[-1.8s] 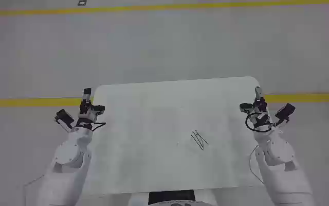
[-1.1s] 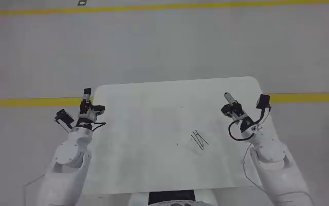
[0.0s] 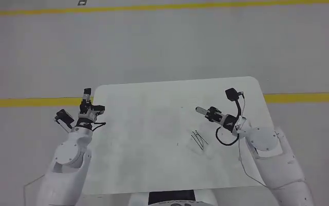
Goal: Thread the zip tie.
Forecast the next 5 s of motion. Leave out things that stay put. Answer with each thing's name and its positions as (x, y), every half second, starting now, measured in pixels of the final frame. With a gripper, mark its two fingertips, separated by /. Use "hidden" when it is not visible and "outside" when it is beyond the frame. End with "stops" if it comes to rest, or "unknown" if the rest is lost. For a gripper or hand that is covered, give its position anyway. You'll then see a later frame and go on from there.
robot's right gripper: (196, 109)/(208, 113) (187, 126)/(204, 120) (185, 138)/(201, 127) (179, 152)/(197, 137) (179, 154)/(198, 140) (179, 154)/(199, 140) (179, 154)/(199, 140) (179, 152)/(200, 139) (179, 151)/(201, 139) (182, 150)/(203, 137) (190, 145)/(197, 141)

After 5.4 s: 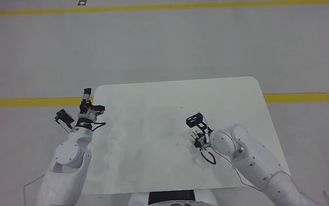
black zip tie: (197, 143) (197, 143) (197, 143) (197, 143) (196, 141) (195, 137) (193, 136) (189, 136) (187, 134) (186, 131) (186, 131)
robot's left gripper: (100, 108)/(87, 90) (100, 108)/(87, 90) (100, 108)/(87, 90) (100, 108)/(87, 90) (100, 108)/(87, 90) (100, 108)/(87, 90) (100, 108)/(87, 90) (100, 108)/(87, 90) (100, 108)/(87, 90) (100, 108)/(87, 90) (108, 111)/(99, 93)
robot's right gripper: (192, 144)/(200, 140) (192, 143)/(198, 140) (192, 142)/(197, 140) (193, 142)/(195, 141) (194, 139)/(195, 139) (194, 134)/(194, 134) (192, 134)/(192, 133) (188, 133)/(188, 133) (185, 132)/(185, 132) (186, 128)/(186, 128) (187, 128)/(187, 128)

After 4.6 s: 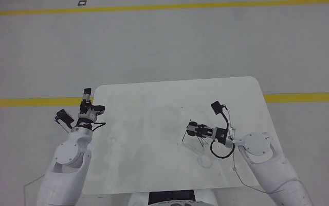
black zip tie: (186, 131) (187, 131) (187, 131) (187, 131) (187, 131) (184, 132) (179, 133) (174, 132) (170, 131) (170, 130) (169, 128)
robot's left gripper: (100, 108)/(87, 90) (108, 111)/(99, 93) (108, 111)/(99, 93) (108, 111)/(99, 93) (119, 117)/(112, 100) (126, 122)/(120, 105) (143, 128)/(138, 112) (154, 133)/(151, 117) (157, 134)/(157, 119) (159, 135)/(158, 120) (163, 137)/(163, 124)
robot's right gripper: (186, 128)/(186, 128) (187, 128)/(187, 128) (187, 128)/(187, 128) (187, 128)/(187, 128) (187, 128)/(187, 128) (186, 129)/(186, 129) (178, 133)/(178, 133) (171, 133)/(171, 133) (171, 129)/(171, 129) (171, 125)/(171, 125) (170, 125)/(170, 125)

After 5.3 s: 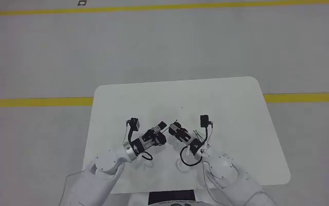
black zip tie: (169, 127) (169, 128) (171, 127) (170, 128) (172, 126) (174, 125) (174, 124) (176, 123) (176, 123) (174, 125) (173, 126)
robot's left gripper: (163, 138)/(163, 124) (163, 137)/(164, 125) (167, 134)/(169, 128) (167, 133)/(169, 127) (165, 131)/(167, 126) (157, 130)/(162, 122) (151, 124)/(167, 133) (153, 119)/(172, 143) (154, 116)/(170, 144) (155, 115)/(166, 144) (157, 113)/(164, 142)
robot's right gripper: (170, 125)/(170, 125) (171, 125)/(171, 125) (173, 125)/(173, 125) (172, 126)/(172, 126) (175, 123)/(175, 124) (176, 122)/(176, 123) (176, 122)/(176, 122) (177, 121)/(177, 121) (177, 121)/(177, 121) (177, 121)/(177, 121) (175, 124)/(175, 124)

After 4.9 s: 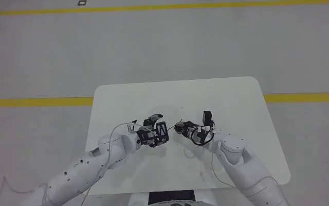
black zip tie: (173, 126) (173, 126) (172, 127) (169, 129) (168, 131) (167, 131) (161, 126) (151, 112) (147, 107) (146, 114) (143, 108)
robot's left gripper: (157, 112)/(164, 142) (160, 113)/(166, 143) (164, 121)/(167, 137) (165, 122)/(168, 136) (165, 127)/(166, 132) (164, 129)/(164, 130) (160, 128)/(160, 128) (149, 111)/(149, 111) (146, 108)/(146, 108) (145, 115)/(145, 116) (143, 109)/(143, 109)
robot's right gripper: (175, 124)/(175, 124) (174, 124)/(174, 124) (174, 125)/(174, 125) (171, 126)/(171, 127) (170, 128)/(170, 128) (170, 129)/(170, 130) (178, 116)/(176, 134) stops

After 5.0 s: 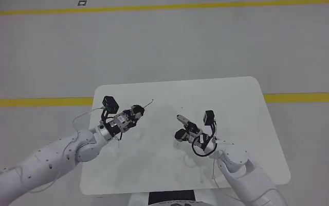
black zip tie: (143, 108) (147, 102) (148, 103) (149, 108) (149, 113) (146, 131) (141, 139) (141, 141) (142, 142) stops
robot's left gripper: (143, 109)/(143, 109) (149, 104)/(149, 105) (148, 103)/(148, 103) (146, 105)/(146, 105) (145, 111)/(145, 111) (145, 135)/(145, 135) (137, 142)/(137, 142) (138, 145)/(138, 145) stops
robot's right gripper: (178, 115)/(177, 134) (178, 115)/(177, 134) (178, 115)/(177, 134) (178, 115)/(177, 134) (178, 115)/(177, 134) (178, 115)/(177, 134) (178, 115)/(177, 134) (166, 129)/(164, 147) (168, 135)/(161, 150) (164, 134)/(159, 146) (155, 142)/(153, 147)

